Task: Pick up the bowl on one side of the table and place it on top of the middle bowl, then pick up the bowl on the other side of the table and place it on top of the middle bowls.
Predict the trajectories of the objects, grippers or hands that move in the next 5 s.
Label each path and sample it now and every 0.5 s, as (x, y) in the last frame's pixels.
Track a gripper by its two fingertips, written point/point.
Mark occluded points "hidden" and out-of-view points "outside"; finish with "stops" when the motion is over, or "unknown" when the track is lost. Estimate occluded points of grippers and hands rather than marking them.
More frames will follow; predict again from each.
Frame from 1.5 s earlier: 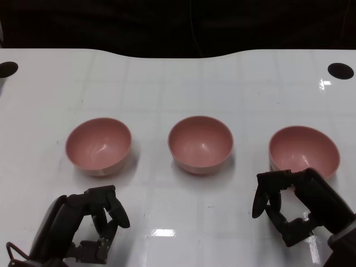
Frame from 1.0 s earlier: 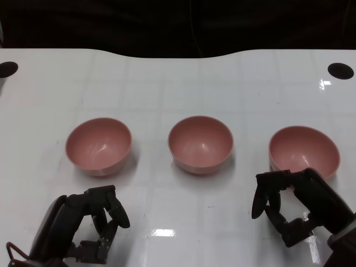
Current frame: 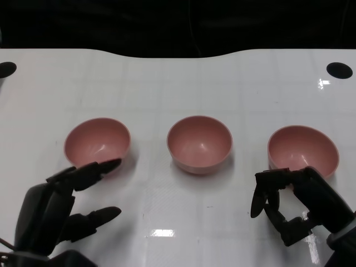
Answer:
pink bowl: (98, 147) (98, 147) (98, 147) (96, 146) (94, 147) (107, 121) (135, 120) (166, 127) (197, 135) (203, 139) (203, 141)
left gripper: (121, 210)/(121, 160) (116, 199)/(117, 156) (111, 188)/(113, 152) (108, 182)/(111, 157) (110, 181)/(112, 161) (120, 156)/(123, 136) (143, 154)/(149, 133) (168, 160)/(178, 138) (194, 165)/(208, 143) (197, 171)/(215, 131) (190, 179)/(211, 125)
right gripper: (265, 205)/(253, 217) (265, 206)/(252, 218) (265, 207)/(252, 219) (265, 207)/(251, 219) (265, 207)/(251, 219) (265, 206)/(251, 219) (264, 207)/(251, 220) (262, 208)/(249, 221) (261, 209)/(248, 222) stops

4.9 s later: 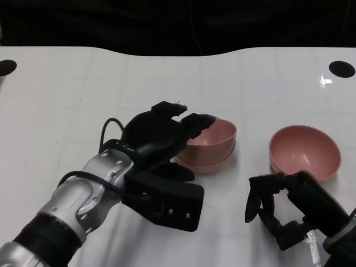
pink bowl: (304, 156) (304, 156) (304, 156) (304, 156) (304, 156) (304, 156) (304, 156) (303, 156) (294, 144) (278, 108) (237, 98)
left gripper: (195, 177)/(216, 118) (171, 190)/(190, 150) (146, 202)/(164, 181) (122, 210)/(139, 208) (107, 213)/(125, 223) (107, 214)/(124, 223) (107, 215)/(124, 224) (108, 215)/(125, 224) (110, 214)/(127, 224) stops
right gripper: (259, 209)/(247, 222) (259, 209)/(247, 222) (259, 209)/(247, 222) (257, 202)/(240, 200) (259, 192)/(238, 162) (273, 194)/(254, 158) (286, 196)/(269, 155) (295, 195)/(278, 163) (285, 181)/(272, 160) (268, 148)/(262, 130) (233, 137)/(228, 117)

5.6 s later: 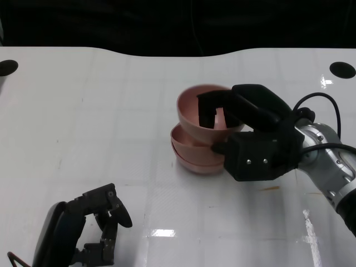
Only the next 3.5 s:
pink bowl: (212, 115) (208, 135) (207, 133) stops
right gripper: (211, 147)/(206, 128) (203, 142)/(183, 117) (207, 139)/(185, 104) (209, 140)/(186, 97) (219, 158)/(196, 109) (243, 204)/(221, 140) (244, 204)/(228, 152) (275, 207)/(257, 215)

